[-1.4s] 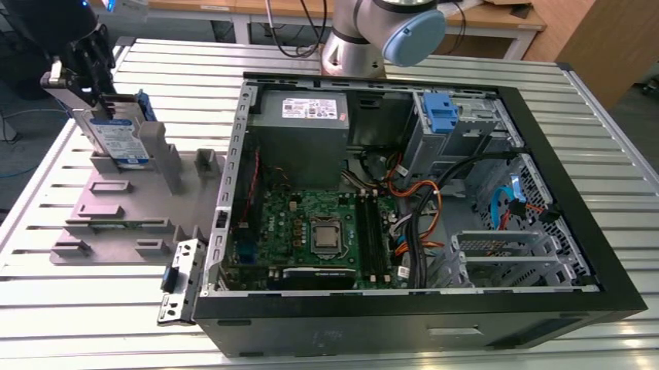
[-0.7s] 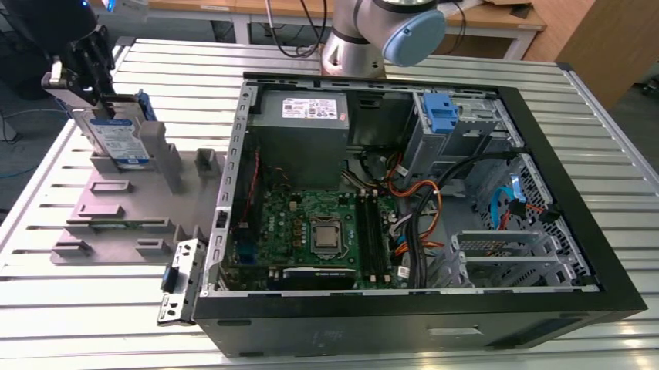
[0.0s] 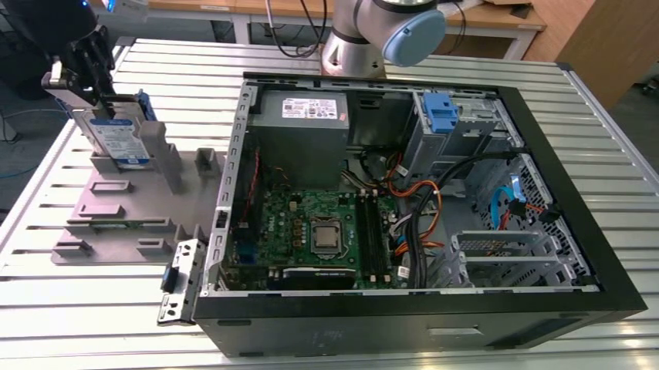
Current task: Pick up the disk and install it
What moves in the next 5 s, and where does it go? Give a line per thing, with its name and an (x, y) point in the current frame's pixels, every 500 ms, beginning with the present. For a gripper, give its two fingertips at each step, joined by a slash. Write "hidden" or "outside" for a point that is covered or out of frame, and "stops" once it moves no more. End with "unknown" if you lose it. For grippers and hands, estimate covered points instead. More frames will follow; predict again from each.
hard disk in blue caddy: (117, 133) (117, 133) (117, 132) (117, 132) (117, 132) (116, 131) (114, 128) (113, 126) (113, 125) stops
black robot gripper: (104, 117)/(110, 106) (104, 117)/(110, 106) (104, 117)/(110, 106) (103, 117)/(110, 105) (103, 116)/(109, 105) (102, 115)/(108, 104) (100, 112)/(107, 100) (99, 109)/(105, 98) (98, 108)/(104, 97) (97, 107)/(104, 96) (95, 104)/(101, 92)

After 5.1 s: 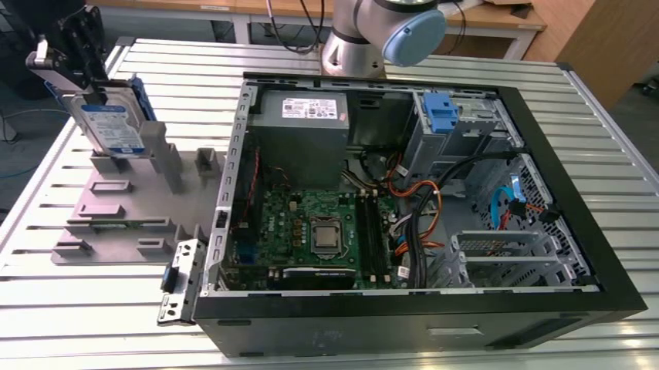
hard disk in blue caddy: (110, 120) (110, 119) (110, 119) (109, 117) (108, 114) (105, 109) (102, 105) (99, 100) (96, 95) (93, 89) (93, 88)
black robot gripper: (95, 103)/(101, 91) (94, 102)/(101, 90) (94, 102)/(101, 90) (93, 100)/(100, 88) (91, 97)/(98, 85) (88, 91)/(95, 80) (85, 86)/(92, 74) (82, 80)/(89, 69) (78, 74)/(87, 63) (75, 68)/(83, 57) (75, 67)/(83, 55)

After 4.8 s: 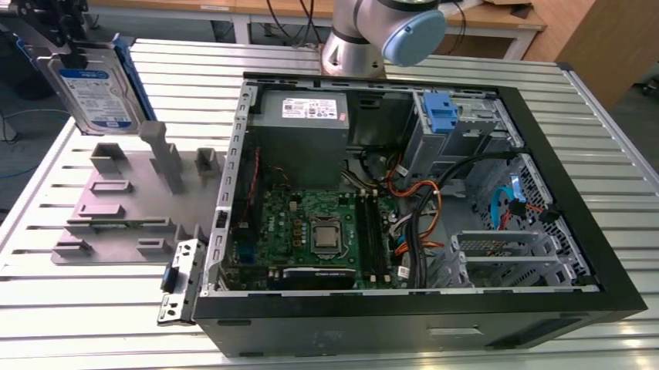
hard disk in blue caddy: (93, 88) (93, 88) (92, 88) (90, 84) (87, 79) (84, 74) (81, 67) (77, 60) (72, 52) (70, 47) (69, 46)
black robot gripper: (75, 67)/(83, 55) (75, 67)/(83, 55) (74, 66)/(83, 55) (72, 62)/(80, 51) (68, 57)/(77, 46) (65, 51)/(73, 40) (60, 44)/(69, 33) (56, 35)/(65, 24) (50, 26)/(60, 14) (47, 19)/(56, 9) (46, 19)/(56, 8)

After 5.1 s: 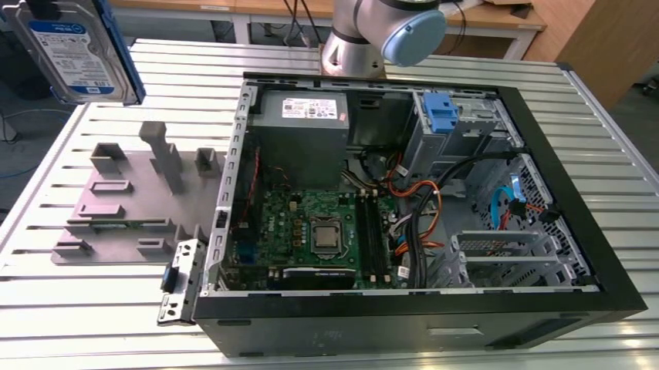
hard disk in blue caddy: (69, 46) (68, 44) (66, 41) (63, 37) (62, 34) (62, 33) (61, 31) (60, 29) (58, 25) (54, 18) (50, 11)

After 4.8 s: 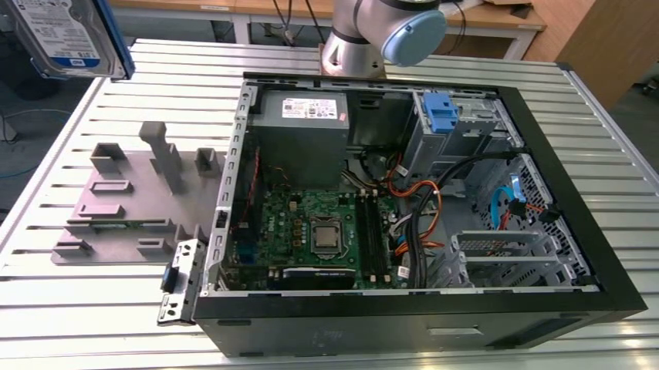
hard disk in blue caddy: (51, 13) (49, 8) (47, 4) (45, 3) (43, 2) (41, 1) (39, 0) (39, 0) (41, 0) (46, 0) (50, 0)

